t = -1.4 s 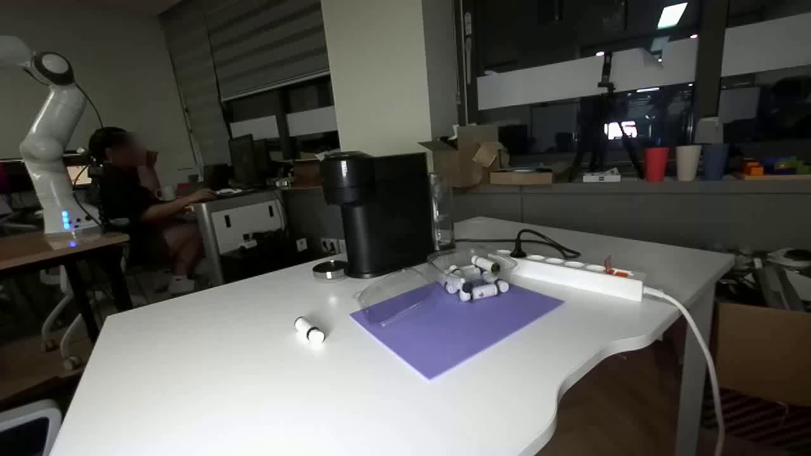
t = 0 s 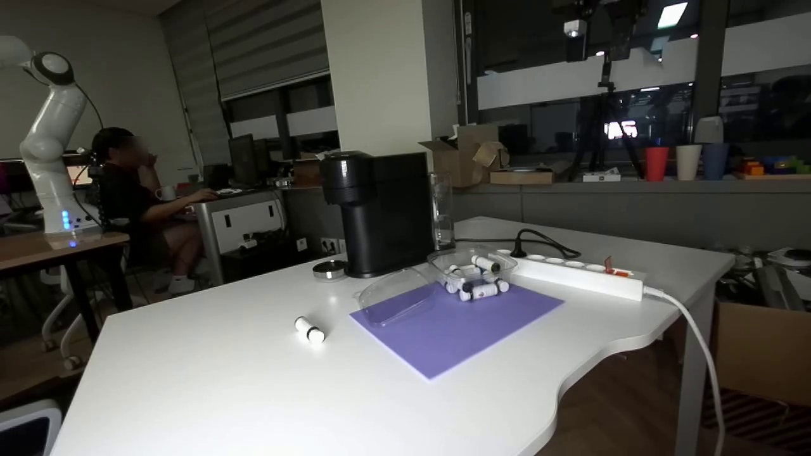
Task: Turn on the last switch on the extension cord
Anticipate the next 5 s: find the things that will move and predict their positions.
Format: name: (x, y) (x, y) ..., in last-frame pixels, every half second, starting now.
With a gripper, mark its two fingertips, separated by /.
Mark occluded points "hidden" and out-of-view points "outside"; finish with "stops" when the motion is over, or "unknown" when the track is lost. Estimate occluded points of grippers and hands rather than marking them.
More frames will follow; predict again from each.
gripper: (615, 59)/(578, 61) (634, 103)/(617, 105) (639, 114)/(637, 114) (638, 113)/(636, 113) (634, 142)/(634, 142) (645, 205)/(645, 205) (649, 229)/(649, 229) (649, 229)/(649, 229) (642, 245)/(642, 245) (637, 260)/(637, 260) (628, 266)/(628, 266)

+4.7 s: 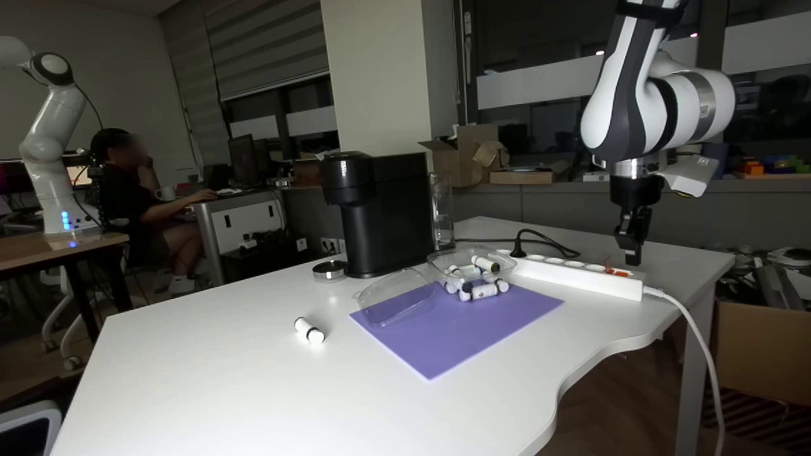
gripper: (634, 262)/(633, 262) (626, 268)/(626, 269) (624, 270)/(624, 271) (625, 271)/(625, 271) (628, 271)/(628, 271) (629, 272)/(629, 272) (629, 272)/(629, 272) (627, 271)/(627, 271) (619, 270)/(619, 270) (601, 229)/(601, 229) (596, 198)/(589, 202)

